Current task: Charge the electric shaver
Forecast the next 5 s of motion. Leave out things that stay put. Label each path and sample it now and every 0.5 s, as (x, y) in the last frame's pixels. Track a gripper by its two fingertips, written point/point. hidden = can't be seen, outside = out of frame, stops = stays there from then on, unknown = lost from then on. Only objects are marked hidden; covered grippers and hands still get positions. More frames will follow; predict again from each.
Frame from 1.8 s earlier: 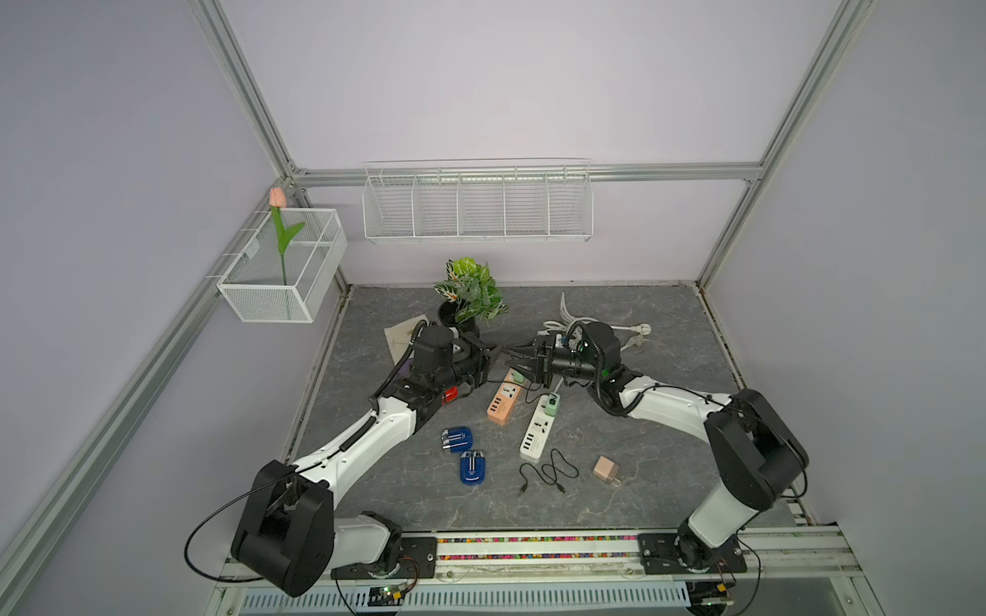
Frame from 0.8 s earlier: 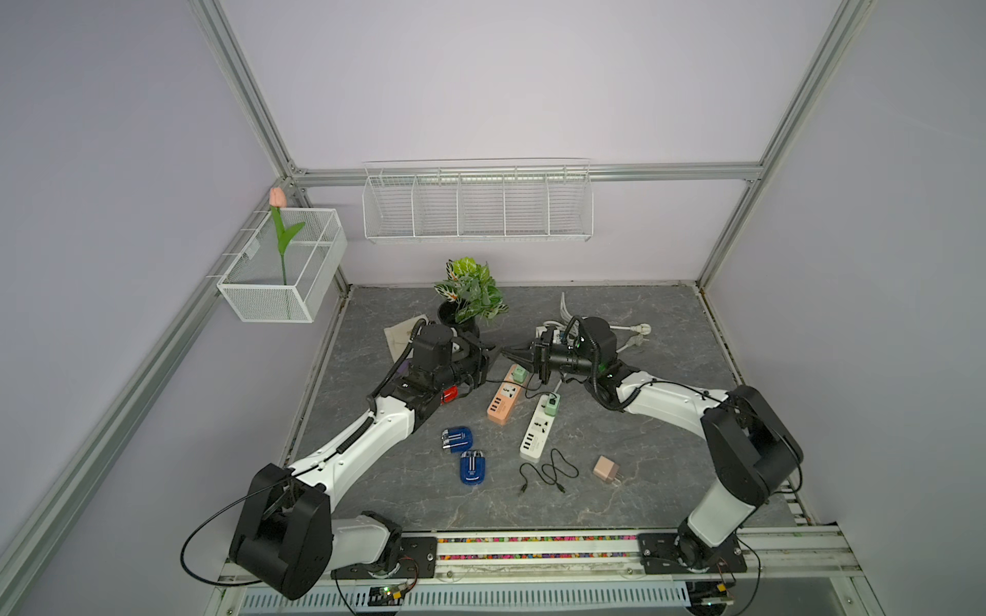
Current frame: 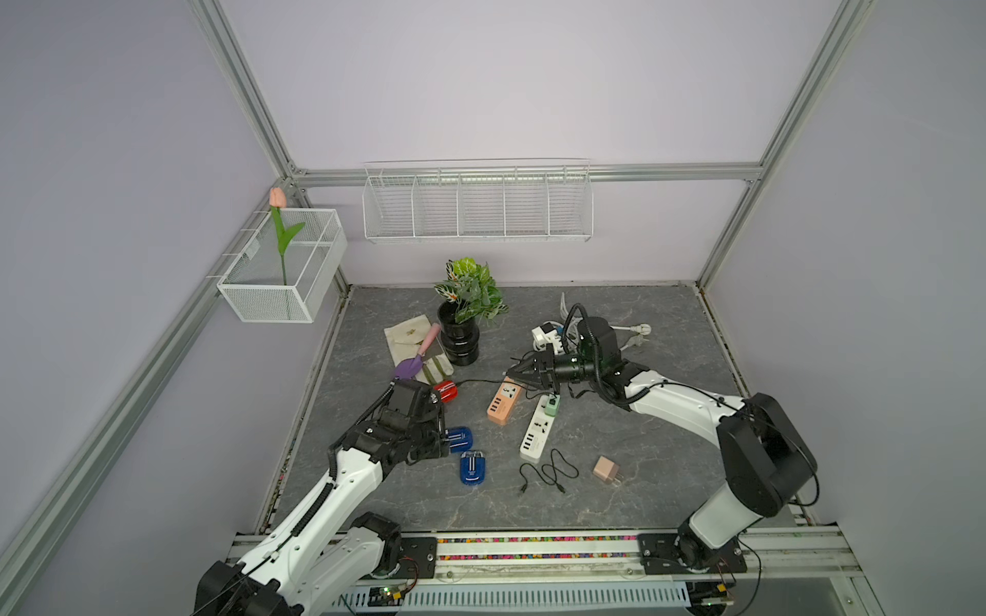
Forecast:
blue electric shaver: (458, 439) (458, 439) (458, 439) (460, 432) (456, 424) (459, 413) (465, 408) (469, 405) stops
robot's left gripper: (448, 441)/(446, 413) (453, 451)/(450, 422) (454, 455)/(452, 429) (462, 447)/(460, 424) (455, 443)/(454, 422) (462, 418)/(466, 396) (466, 420)/(472, 397) stops
robot's right gripper: (508, 373)/(509, 374) (510, 378)/(511, 379) (512, 378)/(513, 379) (514, 376)/(515, 377) (517, 381)/(518, 382) (500, 403)/(501, 403) (491, 406)/(492, 406) stops

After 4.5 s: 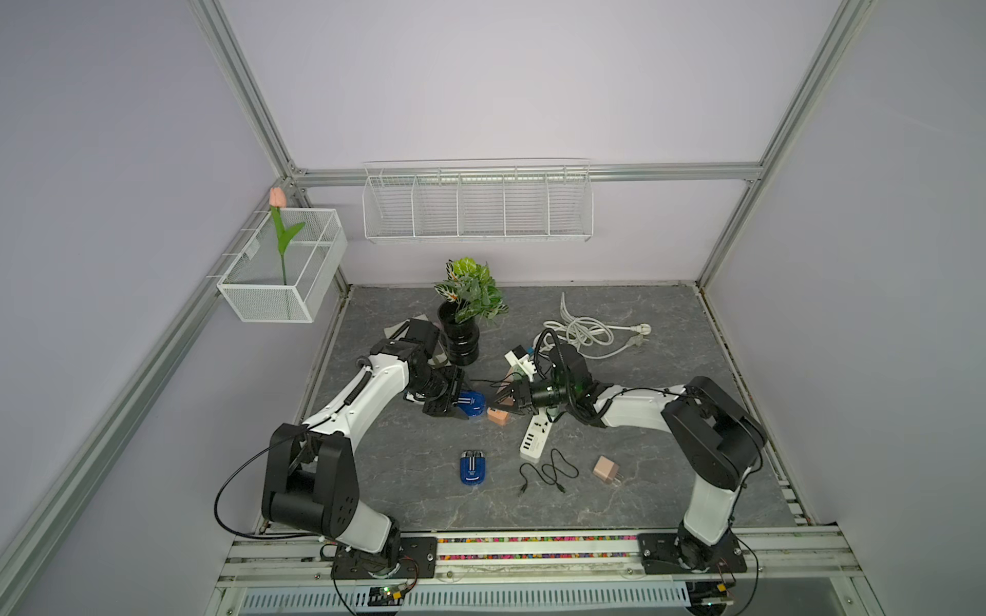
blue electric shaver: (470, 402) (471, 401) (471, 399) (473, 399) (473, 401) (461, 406) (445, 411) (429, 427) stops
black charging cable: (519, 396) (519, 396) (519, 396) (519, 394) (519, 394) (512, 395) (502, 396) (495, 400) stops
robot's left gripper: (468, 416)/(473, 394) (470, 414)/(474, 391) (471, 413)/(474, 390) (471, 413)/(475, 391) (472, 413)/(474, 390) (468, 407)/(467, 384) (447, 426)/(443, 403) (428, 442)/(424, 420) (426, 447)/(422, 419) (418, 438)/(421, 406) (415, 443)/(430, 414)
robot's right gripper: (488, 404)/(489, 404) (488, 401)/(488, 402) (488, 399)/(488, 400) (486, 400)/(487, 400) (485, 397)/(487, 399) (498, 378)/(507, 389) (538, 374)/(551, 384) (557, 385)/(574, 395) (581, 404)/(599, 417) (577, 444)/(592, 449) (527, 471)/(549, 472)

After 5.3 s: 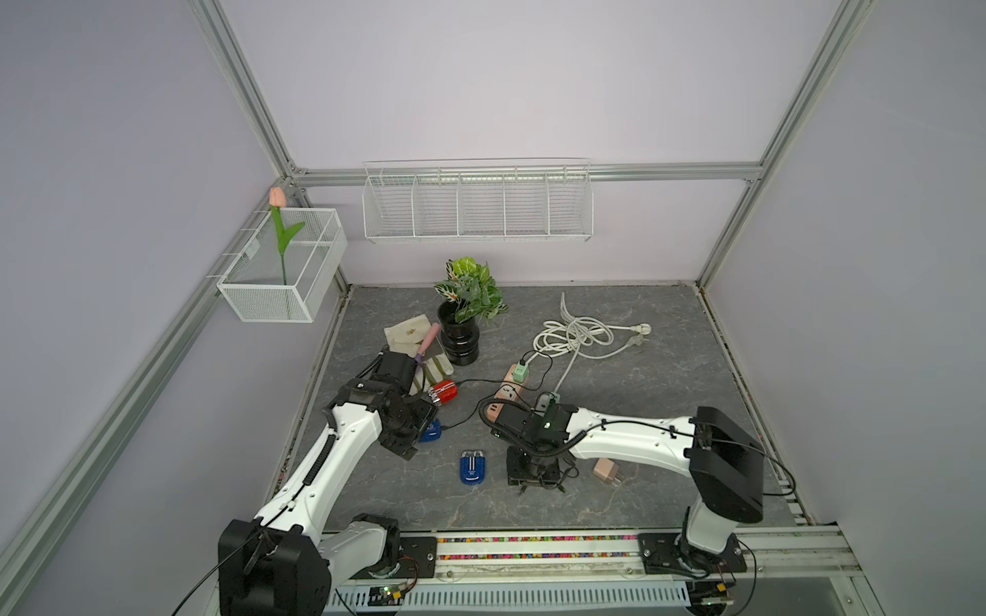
wavy black USB cable: (549, 471) (549, 471) (550, 474) (536, 414) (525, 373) (520, 368) (519, 367) (518, 367) (514, 367) stops
robot's left gripper: (416, 449)/(432, 421) (417, 448)/(433, 420) (418, 442)/(433, 417) (445, 403)/(454, 387) (484, 329)/(491, 315) (509, 332)/(518, 317) (520, 332)/(527, 322) (525, 328)/(526, 327) (521, 327)/(522, 326) (495, 324)/(495, 324) (494, 332)/(494, 332)
robot's right gripper: (512, 481)/(533, 481) (520, 484)/(534, 486) (525, 475)/(526, 475) (532, 414)/(533, 415) (530, 346)/(530, 347) (524, 339)/(524, 340) (524, 338)/(524, 339) (523, 336)/(524, 337) (524, 333)/(530, 341) (543, 330)/(551, 345) (517, 319)/(523, 333)

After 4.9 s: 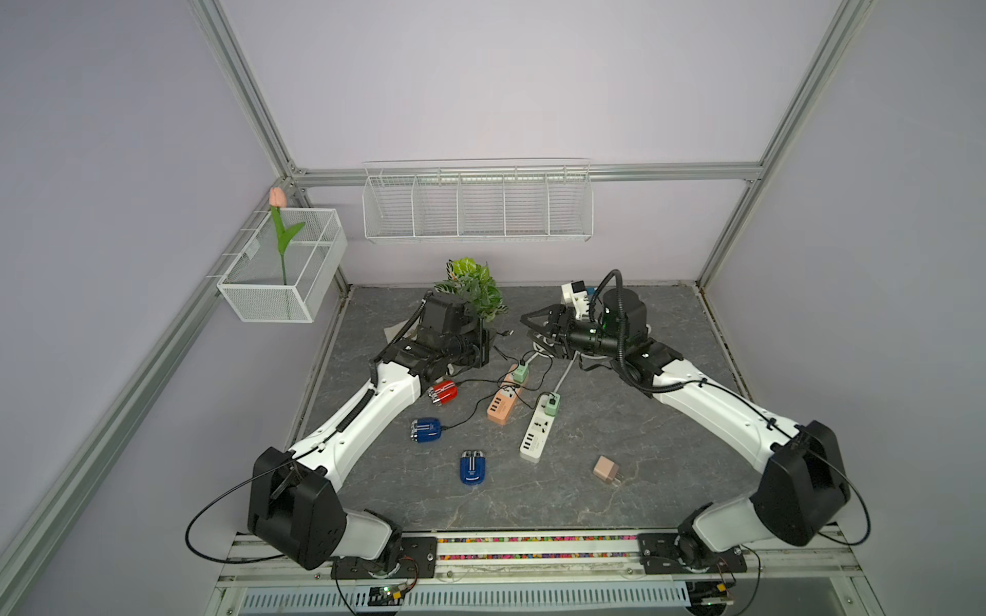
robot's left gripper: (495, 332)/(495, 332) (493, 333)/(493, 332) (493, 333)/(493, 333) (494, 334)/(494, 333) (495, 334)/(495, 334) (515, 334)/(516, 321) (521, 329)/(521, 317) (524, 333)/(525, 320) (530, 323)/(530, 317) (530, 320)/(530, 318) (525, 327)/(525, 325)
robot's right gripper: (521, 318)/(528, 333) (509, 335)/(517, 349) (504, 333)/(513, 349) (505, 328)/(511, 340) (511, 333)/(512, 334) (524, 334)/(525, 335) (526, 329)/(526, 330) (532, 322)/(532, 323) (532, 321)/(532, 323) (531, 319)/(532, 320) (563, 333)/(566, 356)

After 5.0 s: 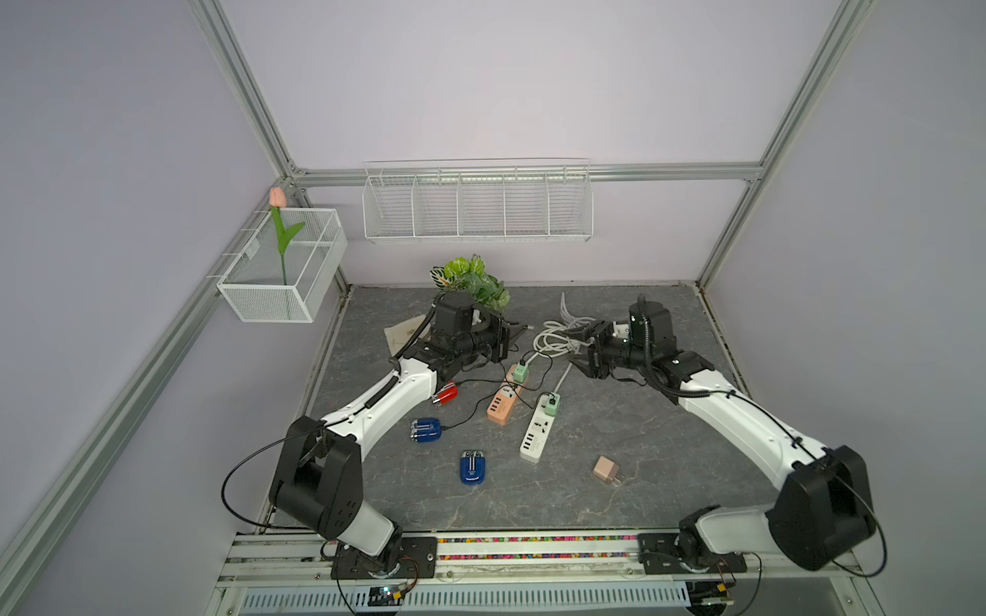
wavy black USB cable: (512, 362) (507, 367) (503, 373) stops
pink USB power adapter: (606, 468) (605, 466) (604, 464) (603, 457) (601, 456) (588, 431) (557, 369) (532, 325) (520, 315) stops
robot's left gripper: (525, 327)/(525, 325) (514, 336)/(514, 334) (511, 341)/(511, 339) (510, 342)/(511, 341) (509, 344)/(510, 342) (507, 347)/(507, 345) (497, 335)/(497, 333) (498, 321)/(498, 319) stops
robot's right gripper: (563, 333)/(566, 356) (594, 434)/(603, 465) (597, 450)/(605, 483) (604, 438)/(608, 467) (602, 446)/(607, 471) (598, 446)/(601, 463) (578, 351)/(577, 366) (533, 311)/(529, 324) (526, 304)/(520, 317) stops

